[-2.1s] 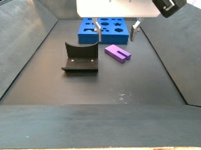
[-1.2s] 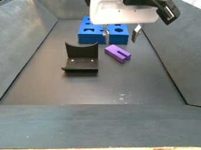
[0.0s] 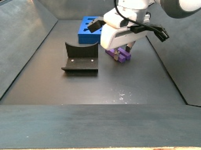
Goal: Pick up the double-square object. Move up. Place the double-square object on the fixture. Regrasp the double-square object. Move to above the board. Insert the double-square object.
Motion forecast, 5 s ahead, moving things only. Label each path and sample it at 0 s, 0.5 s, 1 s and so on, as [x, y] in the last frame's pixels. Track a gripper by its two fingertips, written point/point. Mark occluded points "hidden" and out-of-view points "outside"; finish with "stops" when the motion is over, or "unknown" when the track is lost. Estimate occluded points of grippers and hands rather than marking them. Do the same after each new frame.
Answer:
purple two-pronged block: [118, 53] [117, 53] [118, 49] [118, 45] [119, 41] [120, 31] [121, 19] [123, 6] [122, 0] hidden [101, 1]
gripper: [117, 59]/[126, 55] [118, 58]/[124, 55] [118, 57]/[125, 54] [117, 54]/[124, 51] [119, 44]/[126, 42] [120, 35]/[127, 33] [122, 20]/[129, 19] [120, 7]/[129, 7] outside outside [95, 2]/[108, 1]

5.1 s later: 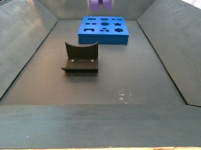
purple two-pronged block: [101, 1] [90, 11] [83, 14] [81, 27] [80, 42] [81, 47] [81, 53] stops
gripper: [93, 8]/[106, 7] [83, 19]/[96, 19] [75, 19]/[88, 19] [75, 35]/[87, 35] [76, 51]/[86, 50] [70, 60]/[92, 60] [66, 48]/[90, 48] [63, 31]/[90, 30] [64, 7]/[91, 6] [66, 6]/[92, 4] [65, 7]/[92, 4]

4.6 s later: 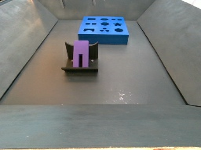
purple two-pronged block: [81, 54] [81, 54] [81, 54] [81, 54] [81, 54] [81, 54] [81, 54] [81, 54] [81, 53] [80, 49] [78, 38]
gripper: [66, 6]/[92, 4] [65, 7]/[92, 4] [66, 6]/[93, 4] [66, 4]/[94, 3] [65, 4]/[94, 2] [69, 19]/[95, 17] [71, 36]/[95, 34] [72, 48]/[95, 47] [71, 51]/[94, 49] [75, 46]/[86, 45] [72, 32]/[85, 32]

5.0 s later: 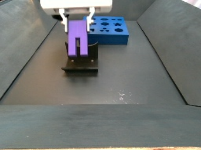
purple two-pronged block: [78, 38] [76, 19] [75, 3] hidden hidden hidden hidden hidden hidden hidden hidden
gripper: [72, 32]/[85, 32] [69, 12]/[85, 11] outside outside outside outside outside outside outside outside outside

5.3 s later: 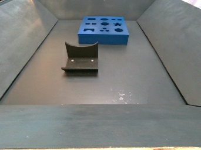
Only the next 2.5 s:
purple two-pronged block: hidden [92, 0] [89, 7] [88, 12] [90, 14] [92, 15]
gripper: outside outside [83, 3]/[91, 4] [86, 10]/[93, 10] [86, 10]/[94, 10] [90, 14]/[98, 14]

